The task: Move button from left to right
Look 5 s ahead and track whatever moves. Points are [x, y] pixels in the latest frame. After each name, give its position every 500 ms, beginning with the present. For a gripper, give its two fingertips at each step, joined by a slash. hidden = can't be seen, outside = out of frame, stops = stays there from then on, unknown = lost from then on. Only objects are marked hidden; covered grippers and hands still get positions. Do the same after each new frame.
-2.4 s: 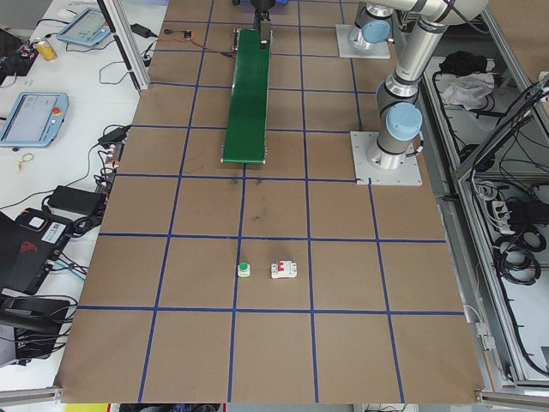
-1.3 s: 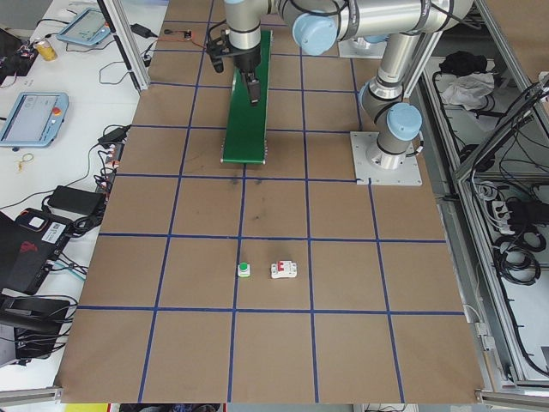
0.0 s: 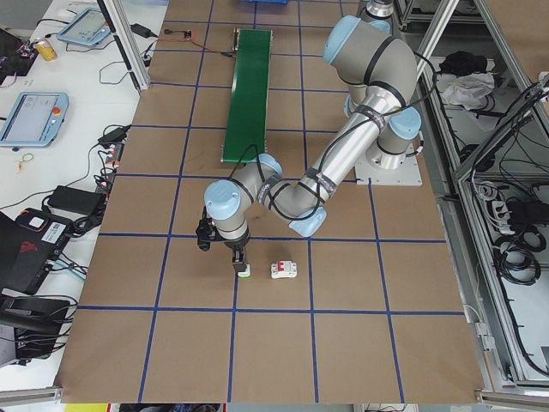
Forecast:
green push button with white base: [244, 270] [244, 270] [244, 270] [243, 270] [242, 271] [242, 272] [241, 250] [241, 198] [240, 147] [243, 129] [246, 122]
right gripper: [240, 272]/[242, 258] [237, 281]/[240, 266] [238, 285]/[240, 269] [239, 286]/[241, 271] [239, 285]/[242, 271] [240, 283]/[242, 272] [241, 258]/[241, 249] [244, 203]/[238, 196] [246, 147]/[235, 143] [250, 128]/[237, 126] [253, 121]/[240, 120]

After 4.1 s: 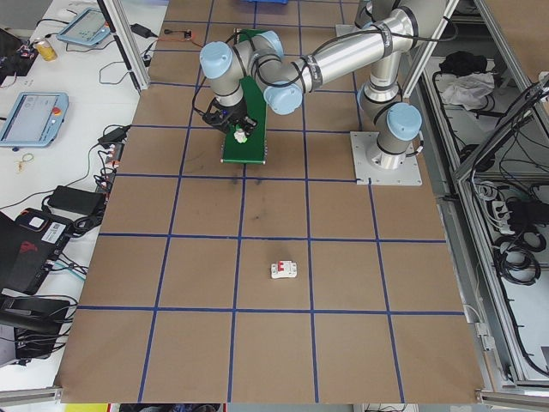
green push button with white base: [240, 135] [244, 128] [247, 121] [247, 120] [245, 124] [244, 123] [246, 113] [247, 102] [248, 92] [249, 83] [250, 74]
right gripper: [247, 134]/[234, 131] [250, 126]/[238, 125] [253, 119]/[241, 119] [254, 118]/[241, 118] [252, 123]/[239, 122] [249, 122]/[237, 120] [244, 115]/[236, 110] [239, 107]/[234, 99] [239, 89]/[236, 79] [243, 59]/[242, 51] [247, 38]/[247, 30]

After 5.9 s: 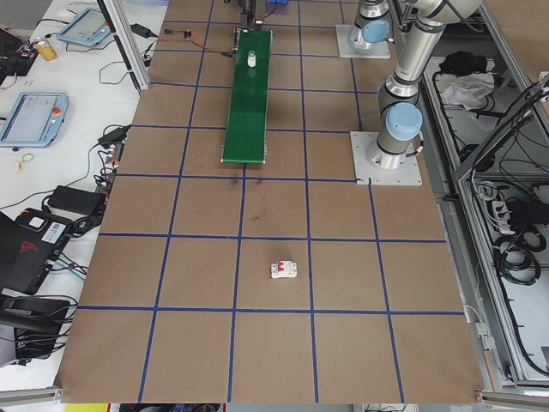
green push button with white base: [251, 58] [252, 51] [252, 45] [252, 41] [252, 37] hidden hidden hidden hidden hidden hidden
left gripper: [248, 27]/[248, 21] [250, 29]/[250, 22] [252, 31]/[252, 25] [252, 35]/[252, 29] [252, 39]/[253, 33] outside outside outside outside outside outside

